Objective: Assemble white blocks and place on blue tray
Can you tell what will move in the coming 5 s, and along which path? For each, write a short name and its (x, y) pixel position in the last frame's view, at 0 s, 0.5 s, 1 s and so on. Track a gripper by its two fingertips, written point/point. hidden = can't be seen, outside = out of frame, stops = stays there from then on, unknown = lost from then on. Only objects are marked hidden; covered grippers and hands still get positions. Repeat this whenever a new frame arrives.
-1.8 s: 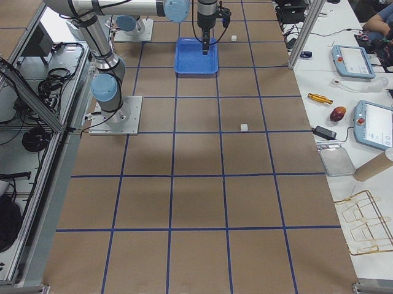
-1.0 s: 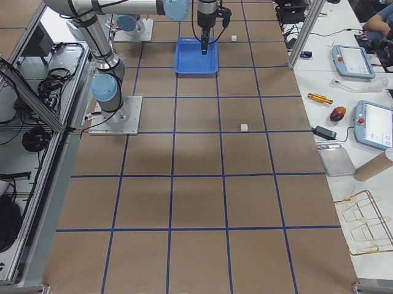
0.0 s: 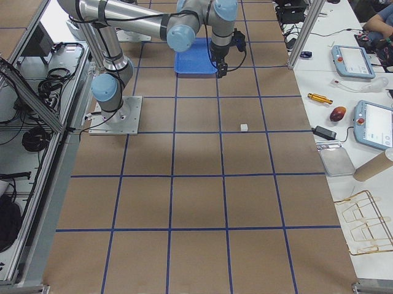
small white block: hidden hidden hidden hidden (234, 38) (234, 38) (234, 38) (228, 38) (219, 38) (210, 38) (205, 42)
robot's left gripper: outside (236, 7)/(237, 15) (234, 22)/(234, 30) (232, 30)/(233, 37) (232, 33)/(232, 39) (233, 34)/(233, 39) (233, 35)/(233, 39) (236, 31)/(236, 34) (226, 29)/(227, 32) (209, 35)/(209, 38) (200, 45)/(201, 48)
robot's right gripper: (213, 61)/(219, 76) (224, 82)/(237, 94) (229, 101)/(244, 110) (229, 110)/(245, 118) (236, 121)/(253, 125) (238, 126)/(255, 129) (238, 129)/(255, 131) (237, 130)/(254, 131) (236, 129)/(252, 129) stops

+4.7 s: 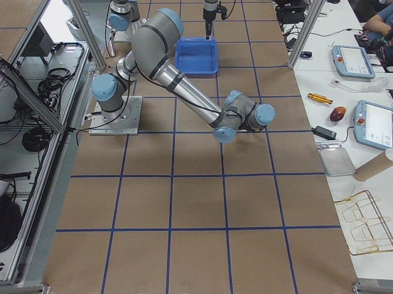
small white block: hidden hidden hidden hidden hidden hidden hidden (226, 73) (216, 67) (208, 62) (203, 61)
small white block: (208, 38) (203, 43) (199, 49) (195, 54) hidden hidden hidden hidden hidden hidden hidden
robot's left gripper: (205, 38)/(206, 41) (198, 47)/(199, 50) (196, 51)/(197, 54) (195, 52)/(195, 56) (193, 54)/(193, 57) (193, 51)/(194, 58) (197, 46)/(199, 53) (199, 41)/(202, 47) (194, 45)/(196, 48) (192, 48)/(192, 48) (191, 50)/(191, 50)
robot's right gripper: (236, 129)/(251, 129) (236, 129)/(250, 130) (238, 130)/(247, 130) (239, 127)/(245, 127) (239, 117)/(246, 117) (239, 97)/(246, 97) (232, 82)/(239, 83) (223, 73)/(229, 73) (212, 67)/(218, 67) (202, 61)/(208, 61) (199, 61)/(204, 61)

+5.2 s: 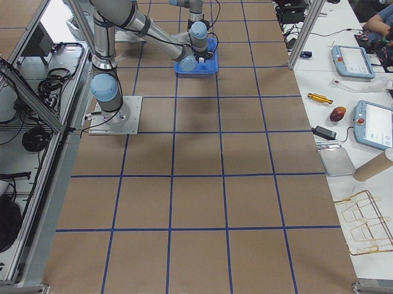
small white block: (201, 60) (200, 60) (199, 60) (197, 60) (196, 60) (195, 60) (194, 60) (194, 59) (193, 59) hidden hidden
robot's right gripper: (199, 62)/(205, 61) (197, 62)/(203, 61) (196, 62)/(201, 62) (194, 62)/(200, 61) (193, 62)/(198, 61) (192, 62)/(198, 61) (191, 61)/(196, 60) (190, 61)/(196, 60) (188, 59)/(202, 58) (195, 55)/(209, 56) (209, 55)/(222, 60)

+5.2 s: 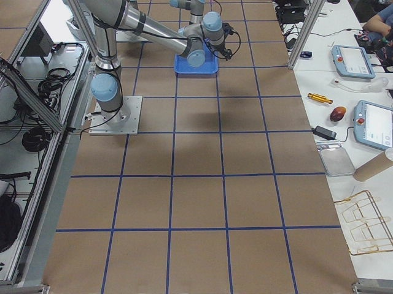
robot's left gripper: (192, 52)/(192, 52) (192, 53)/(192, 53) (193, 53)/(193, 53) (193, 53)/(193, 53) (193, 53)/(193, 53) (194, 52)/(194, 52) (201, 45)/(201, 45) (207, 28)/(207, 28) (210, 11)/(210, 11) outside outside
robot's right gripper: (215, 52)/(227, 59) (225, 50)/(235, 62) (221, 49)/(227, 64) (220, 46)/(220, 61) (213, 50)/(212, 63) (211, 51)/(209, 63) (211, 50)/(208, 61) (211, 47)/(208, 59) stops

